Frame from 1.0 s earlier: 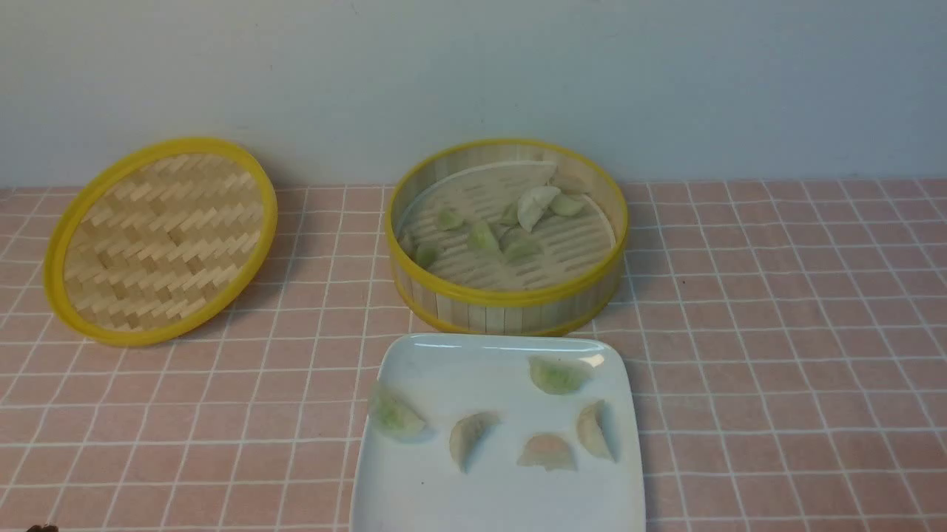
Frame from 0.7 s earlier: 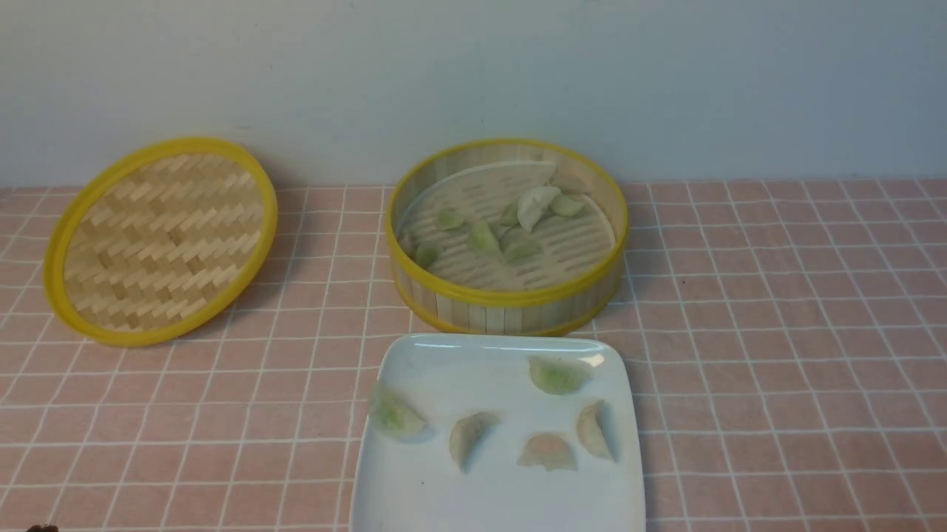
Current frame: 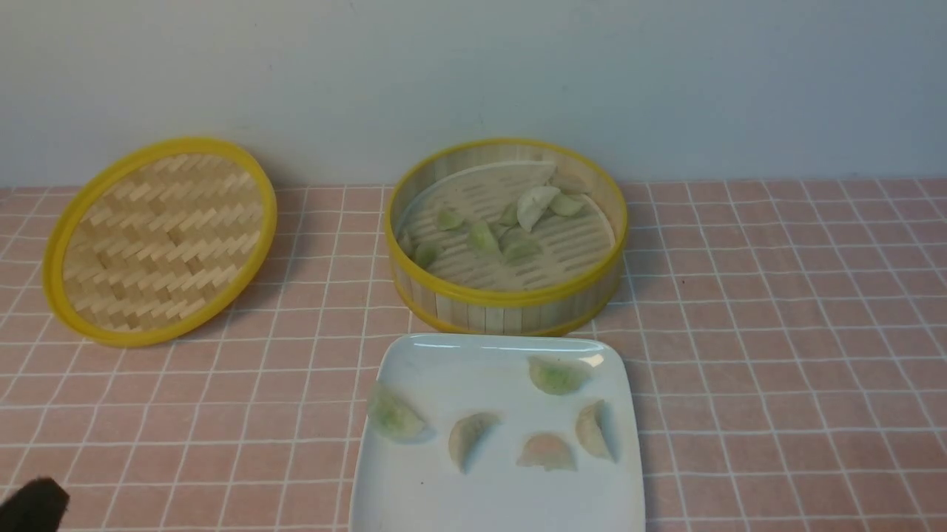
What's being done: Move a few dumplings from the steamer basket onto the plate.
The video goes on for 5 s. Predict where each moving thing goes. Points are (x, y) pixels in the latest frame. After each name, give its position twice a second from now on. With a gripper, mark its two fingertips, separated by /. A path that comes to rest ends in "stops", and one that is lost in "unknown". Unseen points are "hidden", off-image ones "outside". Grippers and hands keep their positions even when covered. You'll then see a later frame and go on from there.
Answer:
small green dumpling: (426, 256) (426, 256) (426, 256) (426, 256) (426, 256) hidden (447, 149) (430, 269) (434, 361) (441, 387) (440, 389)
robot's left gripper: (66, 506)/(66, 506) outside (232, 280)/(232, 280) (376, 194)/(376, 194) (434, 204)/(442, 208) (428, 246)/(445, 257) (446, 174)/(456, 179) (442, 204)/(454, 209) (449, 365)/(459, 371) (444, 329)/(473, 341) (396, 141)/(396, 141)

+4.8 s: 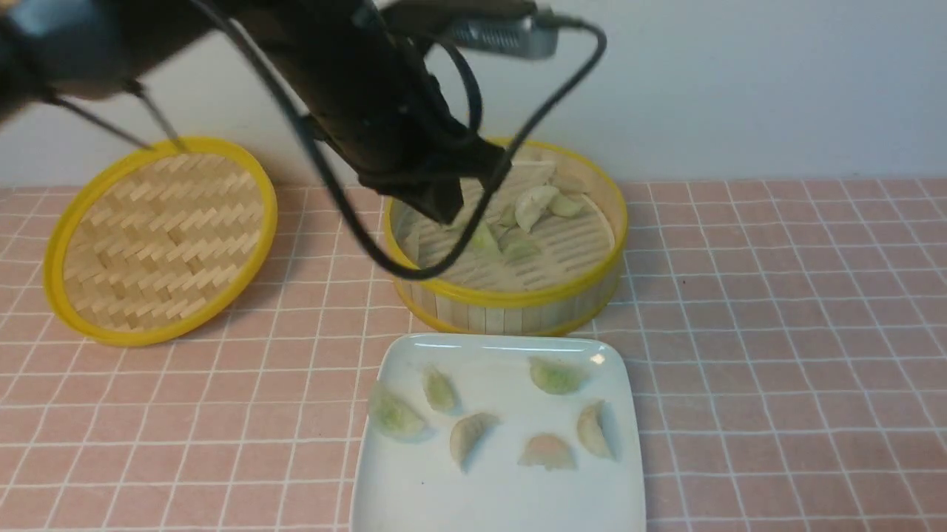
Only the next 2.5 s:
robot's left gripper: (448, 209)/(448, 209) (297, 216)/(297, 216) (209, 346)/(209, 346) (173, 332)/(173, 332) (24, 474)/(24, 474) outside

